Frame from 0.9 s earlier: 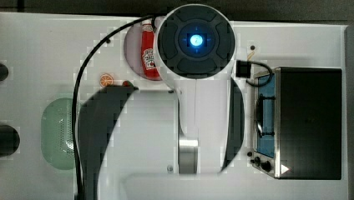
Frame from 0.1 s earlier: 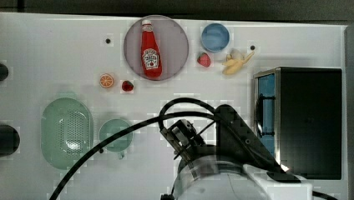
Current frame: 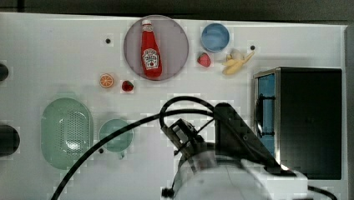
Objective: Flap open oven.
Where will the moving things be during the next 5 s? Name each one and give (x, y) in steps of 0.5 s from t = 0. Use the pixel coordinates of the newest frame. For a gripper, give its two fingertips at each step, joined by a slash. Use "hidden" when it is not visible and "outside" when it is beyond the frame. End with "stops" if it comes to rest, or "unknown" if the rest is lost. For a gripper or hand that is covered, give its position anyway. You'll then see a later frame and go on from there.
blue oven door with black handle: (265, 115) (265, 115) (265, 115) (265, 115) (265, 115) (265, 115) (265, 115) (265, 115) (262, 115) (250, 114) (242, 114)
gripper: (207, 154)/(190, 133) (202, 146)/(193, 136) (226, 143)/(215, 138) (256, 136)/(246, 131) (272, 128)/(262, 126) (274, 121)/(266, 119) (274, 121)/(264, 119) (276, 122)/(267, 121) (266, 118)/(257, 118) (250, 116)/(242, 116) (226, 112)/(220, 112)

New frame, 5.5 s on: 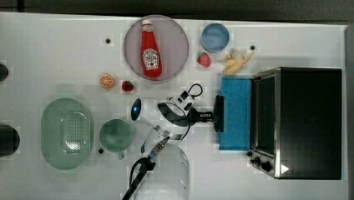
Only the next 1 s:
gripper: (215, 119)/(210, 119) (215, 117)/(209, 116) (195, 109)/(189, 103)

